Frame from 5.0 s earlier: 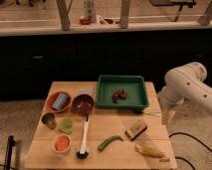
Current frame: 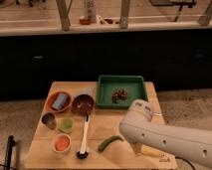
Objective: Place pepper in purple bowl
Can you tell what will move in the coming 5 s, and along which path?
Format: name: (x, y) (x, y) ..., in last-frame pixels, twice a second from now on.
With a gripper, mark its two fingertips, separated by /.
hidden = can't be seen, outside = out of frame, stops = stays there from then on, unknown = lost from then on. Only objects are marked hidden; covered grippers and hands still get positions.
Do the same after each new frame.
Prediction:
robot's right gripper: (136, 151)/(122, 126) (132, 152)/(117, 128) (130, 152)/(114, 129) (128, 153)/(112, 131) (126, 154)/(110, 133) (125, 156)/(109, 134) (124, 157)/(108, 135) (124, 158)/(109, 137) (124, 159)/(109, 138) stops

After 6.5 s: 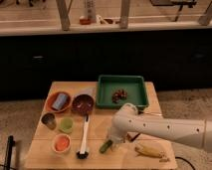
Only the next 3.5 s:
green chili pepper: (110, 143) (109, 139) (108, 135) (108, 131) (107, 128) (107, 124) (106, 120) (105, 116)
robot's right gripper: (114, 152)/(106, 141) (112, 143)/(111, 142) (113, 141)/(112, 140) (113, 139)/(112, 138) (111, 135)/(110, 134) (110, 129)/(109, 128) (108, 122)/(107, 121) (104, 117)/(103, 116)

